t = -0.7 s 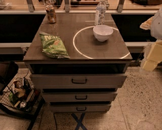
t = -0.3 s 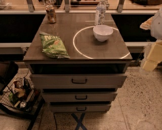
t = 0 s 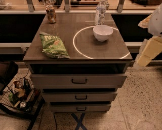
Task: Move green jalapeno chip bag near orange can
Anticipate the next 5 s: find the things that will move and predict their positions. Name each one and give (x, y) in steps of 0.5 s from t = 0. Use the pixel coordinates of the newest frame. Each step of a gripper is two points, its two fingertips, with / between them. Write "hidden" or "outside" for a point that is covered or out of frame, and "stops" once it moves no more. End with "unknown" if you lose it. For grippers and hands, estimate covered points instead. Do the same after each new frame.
robot gripper with yellow fingers: (137, 67)/(140, 51) (113, 49)/(119, 36) (96, 37)/(102, 26) (84, 32)/(91, 23) (80, 35)/(86, 25) (68, 46)/(73, 37) (59, 52)/(63, 42) (52, 56)/(57, 45) (51, 56)/(55, 46) (52, 54)/(54, 48) (52, 52)/(54, 49)

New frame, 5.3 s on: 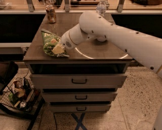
green jalapeno chip bag: (53, 44) (52, 38) (56, 24) (60, 13) (60, 10) (61, 7) (63, 7) (64, 9) (65, 12) (65, 15) (65, 17)
robot gripper with yellow fingers: (53, 52)/(54, 49) (51, 46)/(52, 43) (55, 31)/(56, 28) (57, 19)/(58, 17) (58, 15)/(59, 13) (59, 11)/(60, 9) (59, 11)/(60, 9) (61, 13)/(62, 11) (61, 17)/(62, 15) (62, 20)/(63, 18) (61, 21)/(63, 17)

